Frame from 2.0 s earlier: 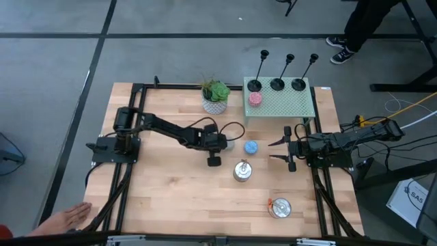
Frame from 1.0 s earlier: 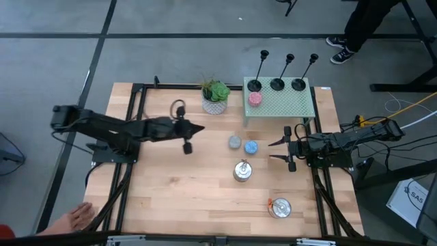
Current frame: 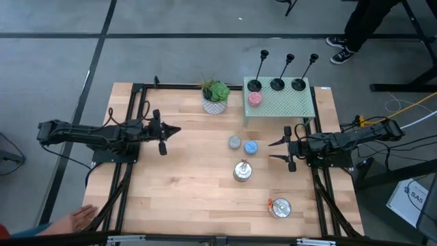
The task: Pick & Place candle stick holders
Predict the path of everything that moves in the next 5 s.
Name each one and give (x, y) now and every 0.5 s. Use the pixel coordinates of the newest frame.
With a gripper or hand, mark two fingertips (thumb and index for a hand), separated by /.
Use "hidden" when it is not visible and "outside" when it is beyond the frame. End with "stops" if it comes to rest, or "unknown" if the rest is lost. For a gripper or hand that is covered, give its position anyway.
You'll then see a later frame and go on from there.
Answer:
robot's left gripper: (181, 129)/(181, 129) (177, 129)/(177, 129) (177, 131)/(177, 131) (178, 139)/(178, 139) (175, 136)/(175, 136) stops
robot's right gripper: (269, 155)/(268, 146) (269, 155)/(268, 146) (269, 155)/(268, 146) (269, 155)/(268, 146) (269, 155)/(268, 146) (269, 155)/(268, 146) (269, 155)/(268, 146) (270, 159)/(268, 149) (275, 154)/(272, 144) (280, 150)/(277, 140) (279, 151)/(276, 141)

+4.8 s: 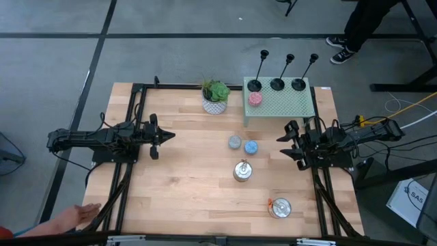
blue patterned candle tin: (251, 147) (251, 147) (251, 147) (251, 147) (251, 147) (251, 147) (251, 147) (251, 147) (251, 145) (253, 143) (255, 138)
robot's right gripper: (280, 150)/(277, 140) (275, 155)/(271, 145) (268, 146)/(270, 130) (263, 147)/(267, 132) (256, 151)/(260, 136) (250, 154)/(254, 138) (249, 155)/(252, 139) (249, 154)/(252, 141) (247, 152)/(250, 141) (248, 150)/(250, 139) (253, 146)/(255, 135)

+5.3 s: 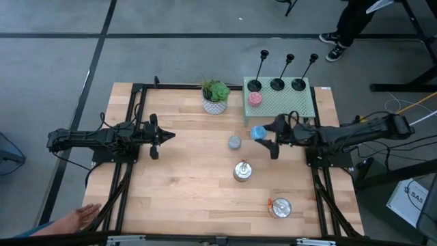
blue patterned candle tin: (258, 133) (270, 107) (277, 99) stops
robot's right gripper: (255, 139)/(258, 128) (264, 113)/(274, 105) (273, 102)/(284, 98) (272, 100)/(284, 96) (273, 97)/(286, 94) (273, 97)/(286, 94) (270, 93)/(285, 90) (260, 105)/(271, 98) (256, 117)/(259, 115) (253, 116)/(254, 115) (256, 126)/(256, 125)

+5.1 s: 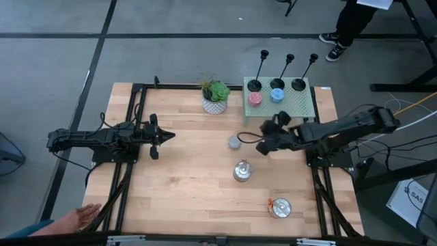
robot's right gripper: (260, 127)/(261, 127) (255, 133)/(256, 133) (253, 121)/(253, 121) (256, 109)/(256, 108) (258, 103)/(258, 103) (259, 101)/(259, 100) (249, 115)/(249, 115) (244, 133)/(244, 133) (239, 143)/(242, 136) (240, 147)/(244, 134) (242, 151)/(245, 139)

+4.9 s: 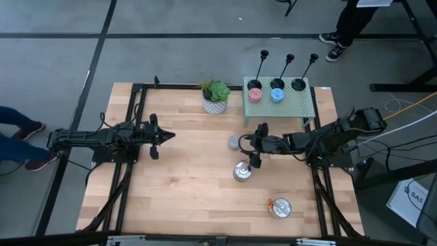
silver jar with knobbed lid: (242, 172) (242, 172) (241, 174) (238, 179) stops
human hand on the right: outside outside outside outside outside (388, 8)/(384, 17) (390, 8)/(394, 15) (396, 5)/(405, 10) outside outside outside
robot's right gripper: (241, 151)/(244, 138) (244, 154)/(247, 143) (243, 158)/(245, 148) (236, 165)/(238, 155) (229, 164)/(231, 154) (230, 155)/(234, 144) (232, 149)/(238, 135) stops

